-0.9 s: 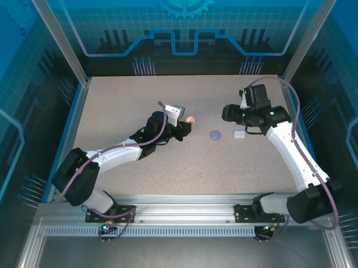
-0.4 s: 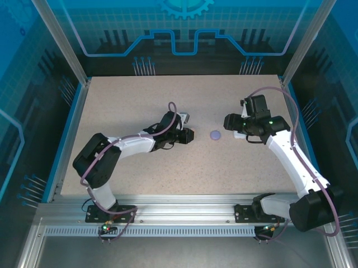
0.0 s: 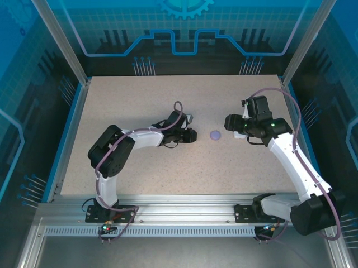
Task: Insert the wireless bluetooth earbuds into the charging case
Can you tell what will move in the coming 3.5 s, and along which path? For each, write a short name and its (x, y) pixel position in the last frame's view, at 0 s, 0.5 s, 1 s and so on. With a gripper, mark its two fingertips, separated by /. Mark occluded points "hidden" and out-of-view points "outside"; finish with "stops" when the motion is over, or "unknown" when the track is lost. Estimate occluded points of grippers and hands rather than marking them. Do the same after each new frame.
robot's left gripper: (192, 137)/(195, 137) (183, 137)/(190, 137) (155, 122)/(171, 119) (131, 117)/(151, 117) (123, 120)/(143, 122) (115, 127)/(135, 127) (120, 127)/(139, 129) (119, 124)/(137, 125)
robot's right gripper: (228, 123)/(241, 125) (229, 123)/(242, 126) (234, 121)/(254, 127) (252, 117)/(273, 125) (249, 124)/(270, 128) (243, 127)/(263, 129) (237, 124)/(257, 124) (234, 125)/(253, 124)

